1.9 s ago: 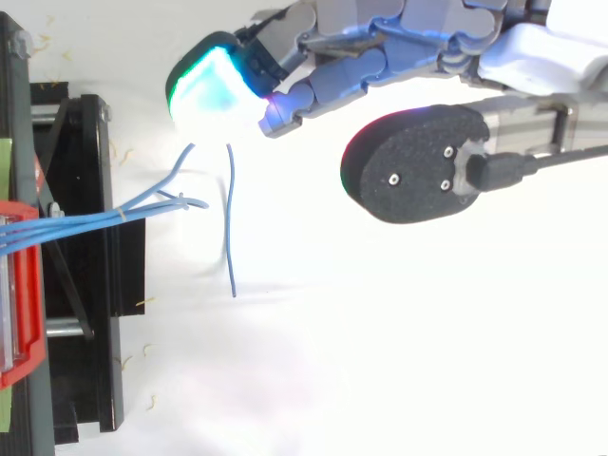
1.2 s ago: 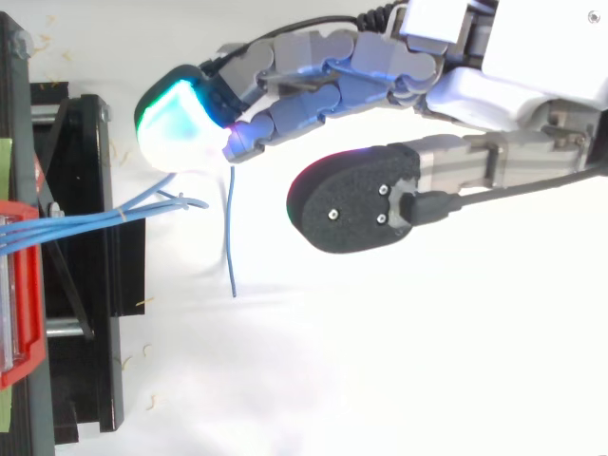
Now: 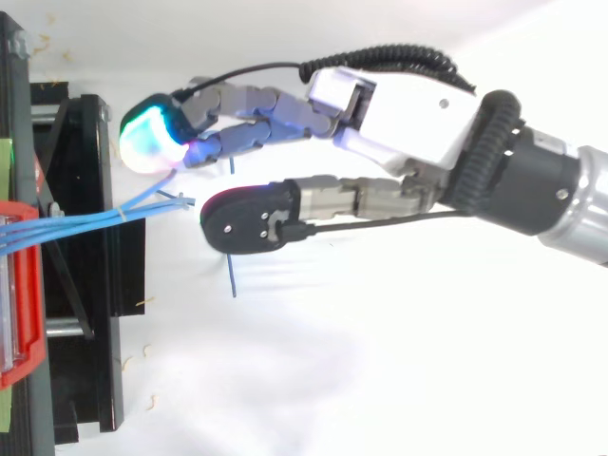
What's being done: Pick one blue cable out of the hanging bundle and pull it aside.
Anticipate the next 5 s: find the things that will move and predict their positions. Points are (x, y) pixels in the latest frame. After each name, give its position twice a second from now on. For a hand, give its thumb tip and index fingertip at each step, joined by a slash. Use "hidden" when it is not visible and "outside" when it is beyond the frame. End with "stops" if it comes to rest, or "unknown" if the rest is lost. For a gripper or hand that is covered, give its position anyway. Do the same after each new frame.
blue cable: (143, 211) (137, 239) (135, 252) (136, 256) (139, 260) (148, 264) (155, 269) (157, 274) (161, 268) (168, 260) (169, 248)
blue cable: (119, 218) (114, 238) (112, 248) (114, 252) (116, 256) (124, 260) (133, 268) (138, 277) (140, 277) (144, 266) (144, 249)
blue cable: (114, 213) (109, 232) (106, 238) (109, 239) (112, 241) (119, 244) (128, 253) (136, 258) (135, 278) (137, 266) (135, 240)
robot hand with glowing fingertips: (202, 222)/(137, 163) (166, 282)/(114, 227) (141, 302)/(101, 257) (134, 302)/(105, 267) (136, 306)/(116, 277) (146, 328)/(134, 285) (147, 317)/(150, 287) (155, 315)/(162, 287) (169, 336)/(163, 293) (190, 358)/(179, 299) (188, 352)/(187, 297)

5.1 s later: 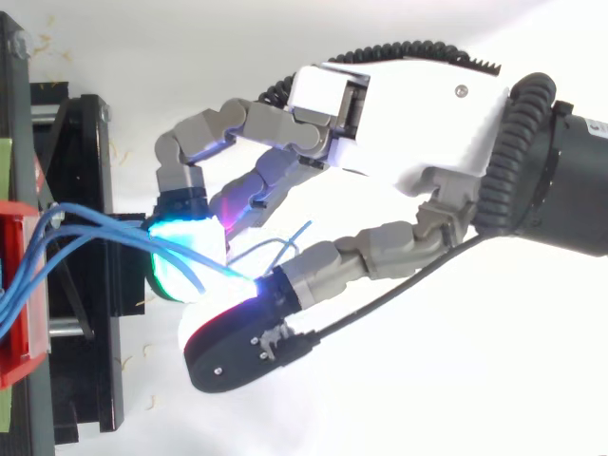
blue cable: (169, 245) (169, 249) (173, 240) (181, 235) (177, 227) (172, 220) (170, 212) (167, 197) (166, 182) (171, 189) (171, 199)
blue cable: (144, 245) (143, 252) (144, 242) (143, 256) (139, 240) (133, 231) (133, 244) (133, 241) (128, 222) (122, 192) (123, 180)
blue cable: (135, 235) (133, 223) (135, 222) (135, 222) (134, 229) (126, 237) (121, 253) (125, 236) (126, 222) (130, 232) (133, 241)
robot hand with glowing fingertips: (186, 350)/(188, 296) (175, 318)/(192, 288) (178, 302)/(201, 279) (203, 309)/(220, 264) (202, 275)/(218, 255) (192, 243)/(218, 245) (183, 230)/(224, 237) (179, 210)/(231, 228) (183, 192)/(240, 220) (192, 199)/(242, 227) (197, 211)/(239, 236)

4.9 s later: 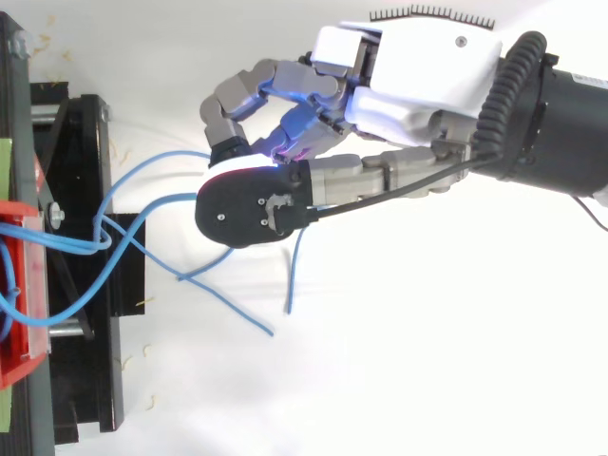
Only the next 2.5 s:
robot's hand: (244, 216) (245, 219) (247, 220) (255, 224) stops

